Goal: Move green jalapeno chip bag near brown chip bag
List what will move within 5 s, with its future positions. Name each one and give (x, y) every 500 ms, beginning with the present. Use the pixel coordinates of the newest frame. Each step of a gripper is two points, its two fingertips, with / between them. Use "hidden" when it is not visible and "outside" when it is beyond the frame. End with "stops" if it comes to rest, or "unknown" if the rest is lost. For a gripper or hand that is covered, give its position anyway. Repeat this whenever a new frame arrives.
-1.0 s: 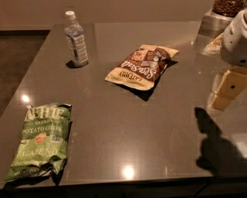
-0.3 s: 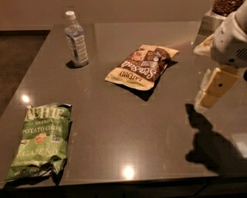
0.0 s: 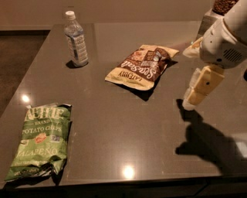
green jalapeno chip bag: (41, 141) (41, 141) (41, 141) (41, 141) (41, 141) (41, 141) (40, 142) (42, 137) (53, 121) (82, 104) (100, 95)
robot gripper: (188, 107)/(184, 54) (155, 101)/(154, 53) (126, 103)/(126, 55) (99, 116)/(95, 63) (74, 133)/(66, 75) (63, 146)/(52, 88) (57, 145)/(50, 100) (57, 133)/(55, 106) (69, 111)/(68, 103) (96, 95)/(96, 87) (114, 87)/(114, 80)

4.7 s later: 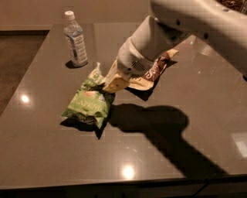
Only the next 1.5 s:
green jalapeno chip bag: (91, 99) (104, 94) (118, 89) (127, 86)
robot gripper: (105, 89)/(105, 82) (118, 85)/(118, 79) (132, 81)/(132, 75) (141, 79)/(141, 73)

